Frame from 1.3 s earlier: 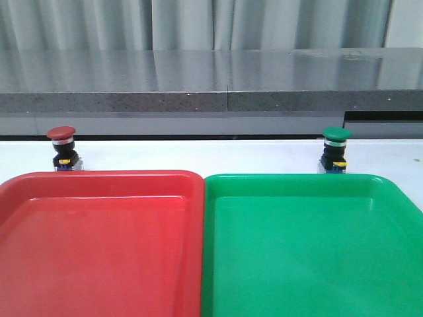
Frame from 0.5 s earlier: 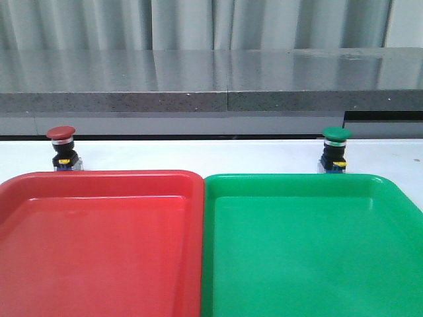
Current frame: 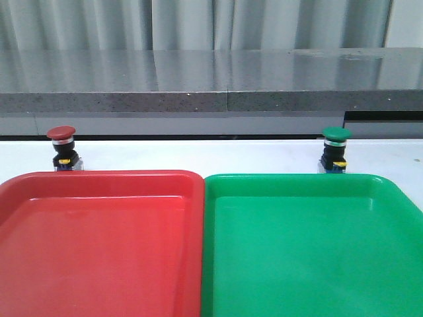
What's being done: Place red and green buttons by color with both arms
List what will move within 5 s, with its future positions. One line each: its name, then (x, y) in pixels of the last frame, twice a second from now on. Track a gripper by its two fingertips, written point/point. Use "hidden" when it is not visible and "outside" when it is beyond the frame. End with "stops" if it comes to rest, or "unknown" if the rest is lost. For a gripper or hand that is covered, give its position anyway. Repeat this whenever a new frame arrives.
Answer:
red push button: (65, 151) (65, 151) (65, 151) (65, 151) (65, 151) (65, 151) (65, 151) (65, 147) (60, 100) (69, 139) (75, 173)
robot's left gripper: outside outside outside outside (46, 110)/(90, 103) (74, 150)/(113, 146) (81, 166)/(118, 162) (90, 166)/(110, 164) (83, 116)/(104, 112) (95, 156)/(119, 150) (102, 191)/(127, 184)

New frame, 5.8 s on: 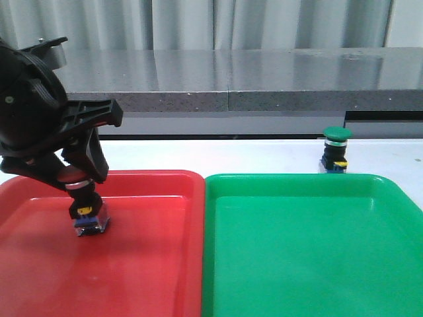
robot's left gripper: (109, 213)/(138, 206) (104, 214)/(145, 203) (94, 136)/(134, 124) (9, 35)/(53, 22) outside outside stops

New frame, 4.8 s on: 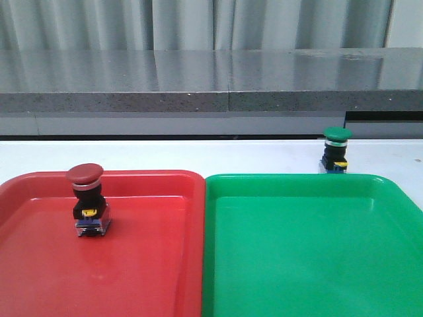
robot's right gripper: outside outside outside outside outside outside outside (381, 29)/outside (325, 76)/(366, 81) (313, 132)/(352, 136) (322, 147)/(344, 149)

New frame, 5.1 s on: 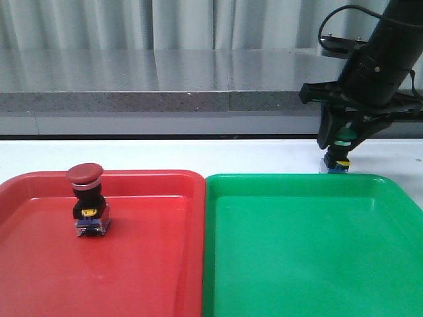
green push button: (338, 153) (345, 117) (329, 154) (320, 183) (318, 194) stops
robot's right gripper: (322, 147)/(344, 149) (325, 106)/(349, 108) (309, 140)/(336, 143) (299, 179)/(326, 181) (291, 185)/(331, 189) (288, 126)/(336, 132) (371, 11)/outside outside stops

